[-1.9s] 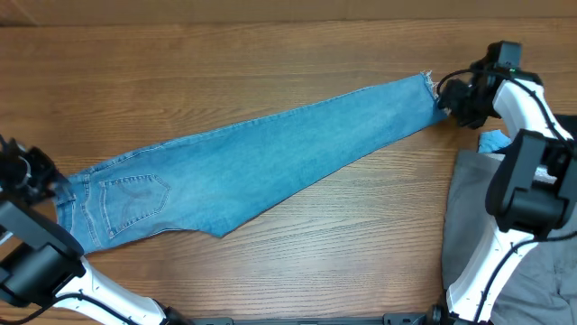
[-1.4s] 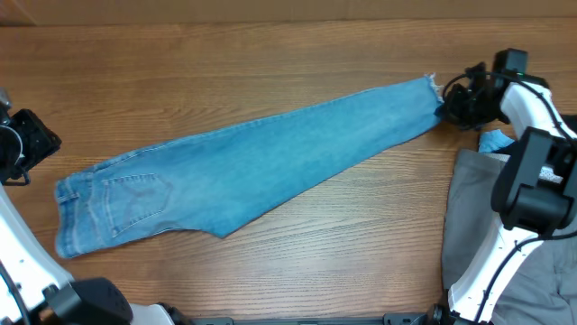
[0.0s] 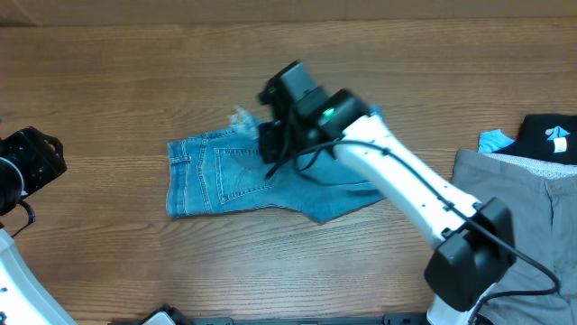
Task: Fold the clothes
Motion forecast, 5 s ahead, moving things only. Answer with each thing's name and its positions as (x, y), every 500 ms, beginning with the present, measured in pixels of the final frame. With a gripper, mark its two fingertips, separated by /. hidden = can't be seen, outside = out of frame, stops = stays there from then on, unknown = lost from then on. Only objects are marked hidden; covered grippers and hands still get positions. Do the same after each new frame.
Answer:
blue jeans: (284, 170) (284, 169) (285, 167) (285, 167) (285, 167) (285, 167) (285, 167) (285, 167) (290, 172) (299, 181) (299, 181)
robot's left gripper: (36, 158)/(59, 143) (41, 159)/(65, 144) (84, 147)/(104, 137) (206, 148)/(224, 147) (214, 188)/(226, 188) (211, 186)/(224, 186) (211, 186)/(224, 186) (211, 186)/(224, 186) (209, 186)/(224, 186) (203, 190)/(217, 190) (155, 168)/(186, 160)
robot's right gripper: (261, 151)/(261, 151) (210, 162)/(228, 156) (329, 131)/(332, 131) (341, 200)/(343, 201) (335, 213)/(350, 218) (311, 219)/(328, 228) (313, 211)/(325, 219) (308, 218)/(322, 226) (318, 222)/(318, 222) (347, 236)/(357, 240) (333, 198)/(333, 198)

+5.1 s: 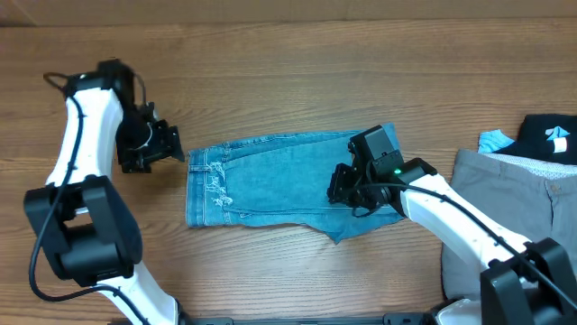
blue jeans: (299, 181) (298, 183) (297, 185) (282, 186) (261, 185) (258, 185) (258, 185) (258, 185) (264, 186) (240, 192) (229, 190)
robot's left gripper: (153, 169)/(184, 158) (178, 195)/(211, 180) (214, 189)/(215, 189) (182, 185)/(183, 184) (158, 194)/(189, 179) (114, 209)/(145, 183) (133, 200)/(159, 178) (150, 191)/(177, 177) (170, 186)/(182, 180) (172, 201)/(172, 200) (147, 147)/(149, 146)
robot's right gripper: (330, 193)/(330, 193) (323, 202)/(323, 202) (322, 202)/(322, 202) (319, 208)/(319, 208) (319, 203)/(319, 203) (319, 204)/(319, 204) (319, 203)/(319, 203) (319, 203)/(319, 203) (319, 203)/(319, 203) (318, 203)/(318, 203) (318, 191)/(318, 191)

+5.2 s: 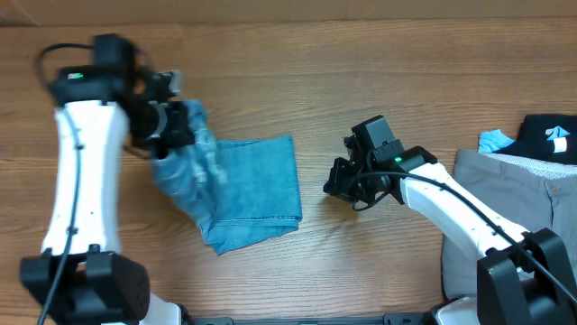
blue jeans: (234, 185) (247, 190) (251, 189) (261, 190) (267, 192) (270, 194) (270, 194) (271, 195) (244, 173) (171, 131) (124, 120)
robot's left gripper: (191, 139)/(193, 139) (244, 171)/(273, 171) (187, 155)/(223, 151) (194, 188)/(228, 184) (198, 227)/(222, 224) (204, 186)/(240, 180) (199, 187)/(239, 180) (232, 181)/(257, 181) (243, 190)/(245, 190) (126, 113)/(128, 113) (42, 130)/(79, 109)
robot's right gripper: (326, 189)/(326, 190) (334, 187)/(343, 191) (294, 160)/(307, 160) (314, 211)/(314, 211) (336, 202)/(343, 204) (312, 178)/(312, 178) (315, 204)/(315, 204) (315, 204)/(315, 204) (321, 211)/(321, 211) (322, 185)/(322, 185) (322, 185)/(323, 186)

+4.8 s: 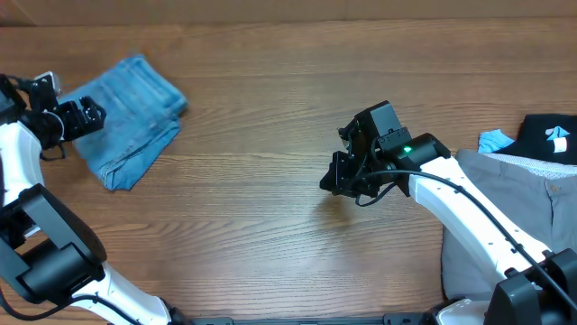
blue jeans: (124, 120) (122, 120) (115, 119) (96, 119) stops
robot's left gripper: (69, 126)/(105, 111) (100, 111)/(102, 110) (153, 161)/(153, 161) (79, 167)/(84, 163) (75, 131)/(86, 123) (101, 159)/(107, 155) (80, 134)/(106, 118) (110, 171)/(170, 163) (109, 180)/(170, 169) (112, 176)/(171, 162) (114, 174)/(172, 160)
robot's right gripper: (322, 185)/(323, 186) (322, 185)/(323, 185) (322, 185)/(323, 185) (323, 184)/(324, 184) (324, 185)/(325, 185) (324, 184)/(325, 185) (334, 170)/(337, 170) (382, 158)/(426, 151) (418, 208)/(473, 197) (422, 213)/(478, 204) (465, 153)/(519, 162)

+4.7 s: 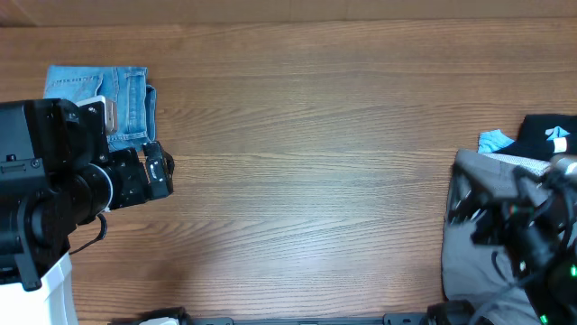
robot's left gripper: (113, 175)/(172, 161) (114, 174)/(172, 160) (114, 174)/(172, 160) (114, 174)/(172, 160) (114, 174)/(172, 160) (116, 173)/(174, 160) (75, 80)/(153, 86) (95, 166)/(164, 170) (120, 180)/(176, 176) (142, 190)/(191, 185) (145, 193)/(193, 188)
robot's right gripper: (454, 163)/(513, 167) (463, 158)/(516, 159) (452, 183)/(504, 173) (416, 180)/(458, 180) (414, 182)/(455, 183) stops

